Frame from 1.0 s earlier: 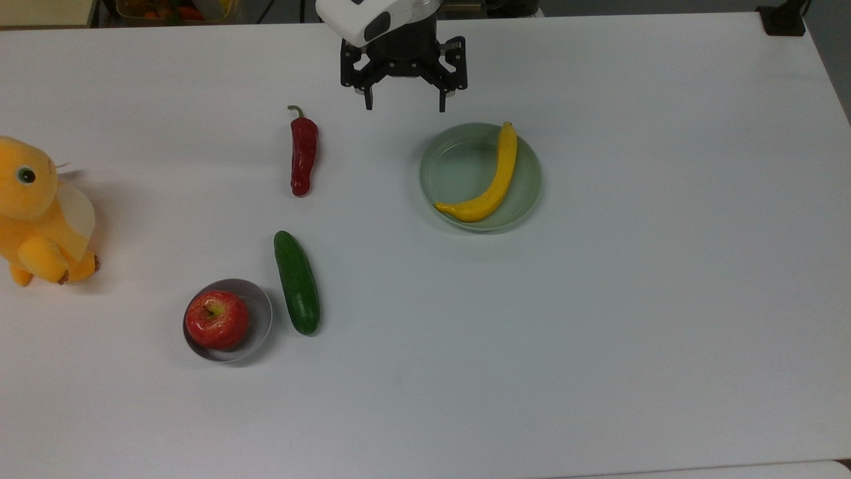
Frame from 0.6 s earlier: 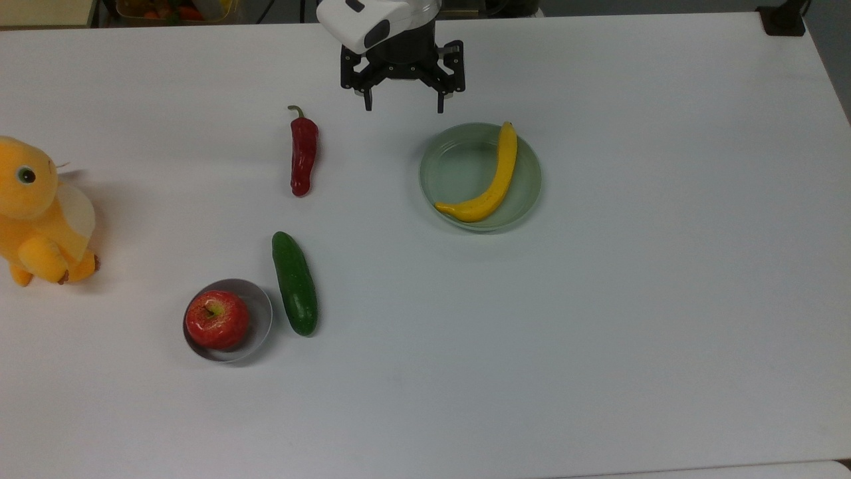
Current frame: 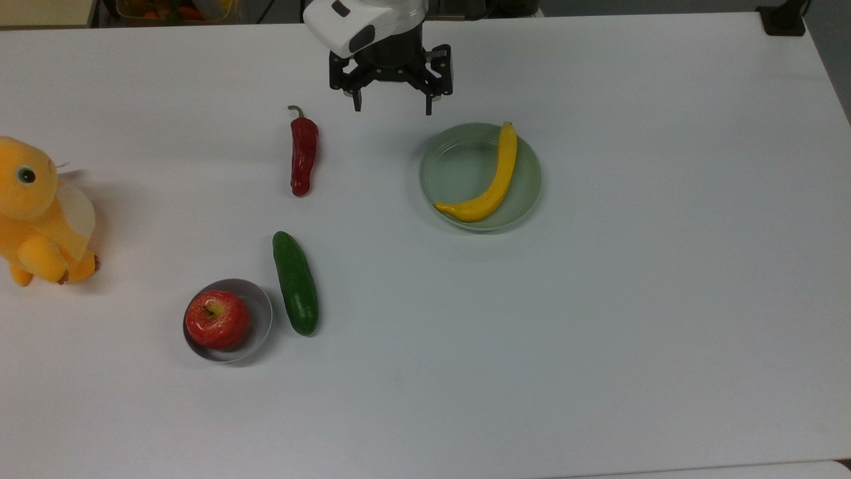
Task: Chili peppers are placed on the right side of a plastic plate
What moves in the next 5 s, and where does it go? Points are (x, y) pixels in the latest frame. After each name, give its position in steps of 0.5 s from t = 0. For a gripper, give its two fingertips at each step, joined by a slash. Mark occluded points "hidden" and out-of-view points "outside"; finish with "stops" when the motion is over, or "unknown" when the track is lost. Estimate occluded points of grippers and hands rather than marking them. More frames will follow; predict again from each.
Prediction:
red chili pepper: (303, 153) (303, 153) (303, 153) (303, 153) (303, 153) (303, 153) (304, 156) (330, 164) (369, 168) (389, 176) (391, 185)
gripper: (362, 106)/(426, 109) (340, 107)/(403, 112) (277, 115)/(337, 125) (276, 135)/(331, 145) (276, 145)/(331, 154) (285, 154)/(327, 160) (296, 164)/(314, 167) (325, 176)/(343, 178) (365, 178)/(384, 179) (380, 185)/(399, 186) (366, 180)/(421, 184)

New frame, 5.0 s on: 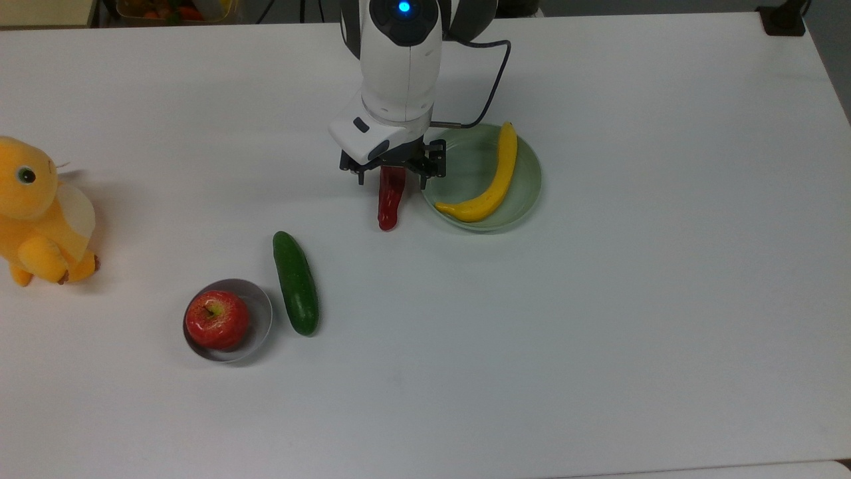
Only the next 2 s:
gripper: (366, 180)/(421, 184) (362, 170)/(421, 174) (339, 124)/(403, 133) (328, 101)/(392, 111) (335, 101)/(399, 110)

